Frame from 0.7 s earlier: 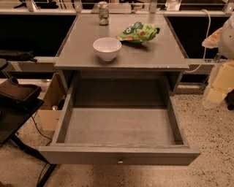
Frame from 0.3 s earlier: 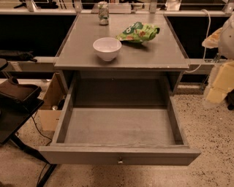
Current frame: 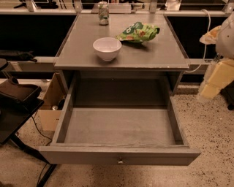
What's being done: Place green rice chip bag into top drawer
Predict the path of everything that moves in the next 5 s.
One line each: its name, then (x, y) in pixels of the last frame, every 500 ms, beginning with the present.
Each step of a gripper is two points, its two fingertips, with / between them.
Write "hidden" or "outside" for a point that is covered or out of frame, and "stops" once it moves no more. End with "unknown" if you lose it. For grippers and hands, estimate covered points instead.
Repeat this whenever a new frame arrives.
green rice chip bag: (139, 33) (139, 33) (139, 33) (139, 33) (139, 33) (139, 33) (139, 33) (138, 33) (138, 33) (149, 29) (173, 29)
robot gripper with tan fingers: (201, 100)/(201, 40) (190, 75)/(198, 20) (181, 57)/(192, 7) (172, 45)/(183, 0) (158, 45)/(167, 3) (144, 46)/(152, 8) (137, 49)/(144, 17) (138, 44)/(143, 23) (139, 38)/(141, 28) (151, 31)/(154, 19) (177, 31)/(182, 14)

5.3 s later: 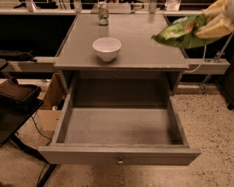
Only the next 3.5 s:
green rice chip bag: (189, 32) (166, 60) (142, 87) (132, 96) (131, 96) (131, 96) (141, 130) (141, 130)
robot gripper with tan fingers: (195, 34)/(202, 14) (172, 62)/(179, 43) (150, 89)/(155, 73) (135, 98)/(139, 83) (132, 98)/(137, 84) (133, 98)/(138, 83) (131, 105)/(137, 79) (133, 109)/(140, 65)

